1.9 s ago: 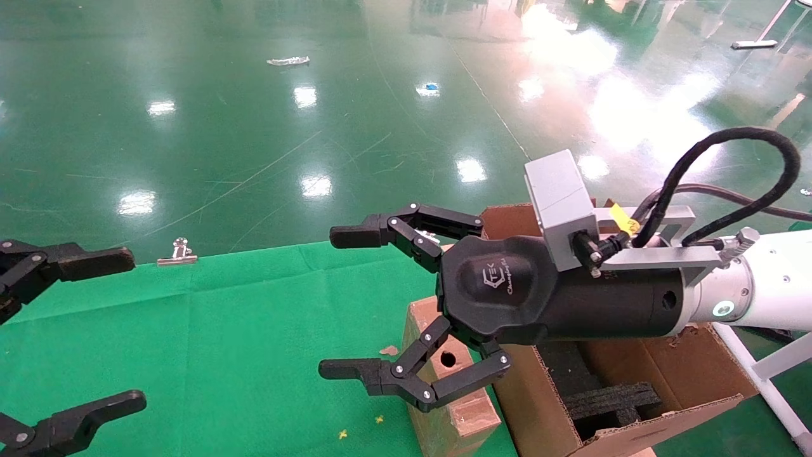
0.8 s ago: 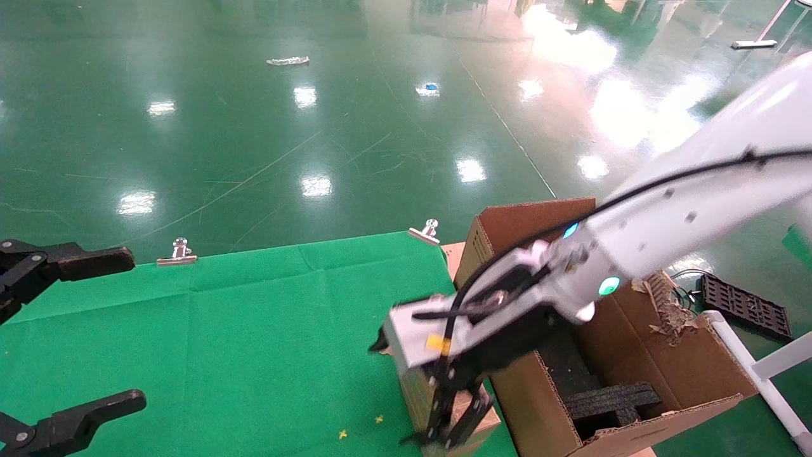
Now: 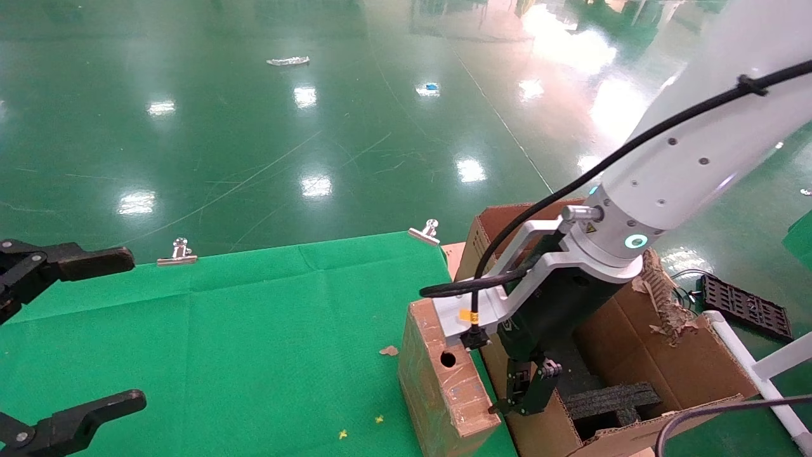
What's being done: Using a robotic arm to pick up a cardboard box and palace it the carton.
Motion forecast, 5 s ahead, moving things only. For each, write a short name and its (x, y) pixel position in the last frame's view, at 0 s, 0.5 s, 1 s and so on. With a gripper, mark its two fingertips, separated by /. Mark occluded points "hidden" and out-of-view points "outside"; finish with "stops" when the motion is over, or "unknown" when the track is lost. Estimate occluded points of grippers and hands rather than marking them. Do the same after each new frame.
small brown cardboard box: (445, 383) (445, 383) (445, 383) (445, 383) (448, 383) (452, 382) (521, 338) (589, 293) (643, 264) (638, 298) (622, 321)
robot's left gripper: outside/(29, 321) outside/(29, 321) outside/(29, 321) outside/(29, 321) (40, 456)/(35, 324) (59, 426)/(54, 339) (70, 391)/(68, 363) (71, 380)/(70, 373) (71, 380)/(70, 373) (70, 390)/(68, 363) (60, 425)/(55, 340)
robot's right gripper: (485, 407)/(460, 343) (465, 394)/(468, 334) (431, 391)/(466, 353) (430, 394)/(466, 358) (435, 398)/(466, 367) (444, 394)/(460, 378) (440, 257)/(448, 251) (591, 167)/(600, 163) (637, 260)/(647, 257) (641, 295)/(650, 293) (623, 324)/(631, 322)

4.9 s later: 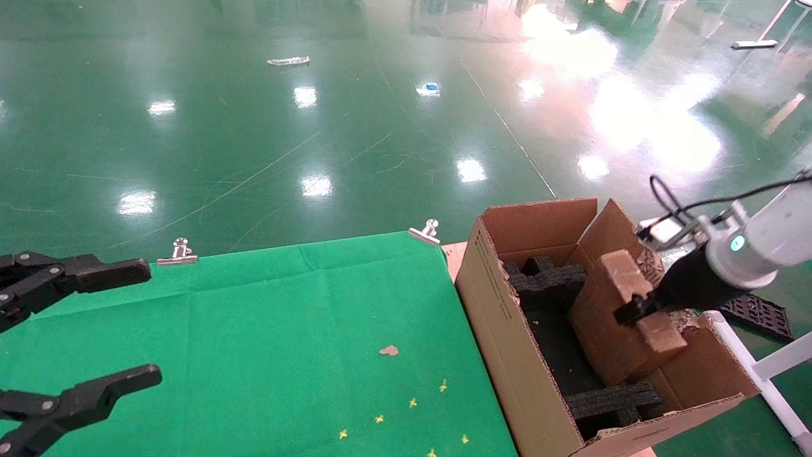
small brown cardboard box: (624, 319) (615, 329) (617, 328) (604, 339) (591, 343) stops
robot's left gripper: (63, 416)/(59, 345) (43, 452)/(38, 326) outside/(29, 321) stops
robot's right gripper: (626, 319)/(635, 317) (617, 334)/(625, 332) (620, 333)/(631, 329) (610, 322)/(633, 313) (594, 207)/(629, 189) (590, 139)/(633, 113) (513, 175)/(546, 143) (429, 234)/(451, 191) (365, 297)/(379, 234) (338, 358)/(343, 263) (339, 377)/(342, 269)

